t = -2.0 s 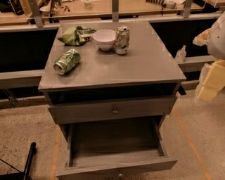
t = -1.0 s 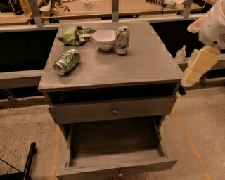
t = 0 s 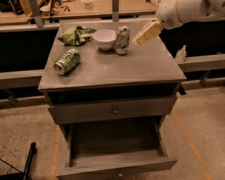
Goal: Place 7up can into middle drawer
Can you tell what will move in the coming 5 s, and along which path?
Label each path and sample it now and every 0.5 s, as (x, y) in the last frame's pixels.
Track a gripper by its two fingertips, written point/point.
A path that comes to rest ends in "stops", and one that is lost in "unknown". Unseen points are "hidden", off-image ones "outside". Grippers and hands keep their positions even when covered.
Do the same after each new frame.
white and green 7up can: (122, 40) (122, 40) (122, 40) (122, 40) (122, 40) (122, 40) (122, 40) (122, 40) (124, 38) (125, 42) (126, 46)
robot gripper with yellow fingers: (134, 43)/(149, 1) (121, 37)/(143, 5) (116, 36)/(140, 12) (117, 40)/(138, 17) (115, 42)/(136, 20) (113, 41)/(128, 24) (111, 39)/(121, 28) (112, 38)/(119, 28) (114, 34)/(121, 25) (113, 39)/(121, 28) (114, 43)/(122, 31)

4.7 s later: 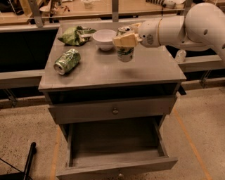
white and green 7up can: (126, 44) (126, 47) (125, 57) (125, 72) (124, 86) (125, 113) (128, 118) (136, 126) (135, 126) (135, 131) (136, 136)
robot gripper with yellow fingers: (113, 41)/(121, 29) (114, 44)/(122, 31) (114, 55)/(122, 42) (114, 71)/(121, 56) (115, 86)/(121, 70) (116, 114)/(121, 97) (119, 120)/(124, 103) (127, 128)/(132, 112) (126, 128)/(130, 111) (127, 133)/(131, 118) (129, 139)/(132, 125)

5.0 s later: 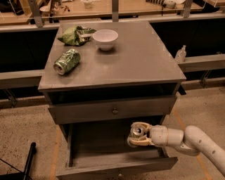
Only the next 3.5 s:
white and green 7up can: (136, 136) (134, 135) (132, 135) (130, 135) (129, 136) (128, 136) (130, 136) (131, 136)
robot gripper with yellow fingers: (129, 139)/(132, 125) (127, 139)/(130, 125) (125, 138)/(128, 125) (123, 138)/(127, 125) (122, 139)/(126, 126) (122, 139)/(125, 127) (123, 143)/(127, 125) (123, 146)/(128, 122)

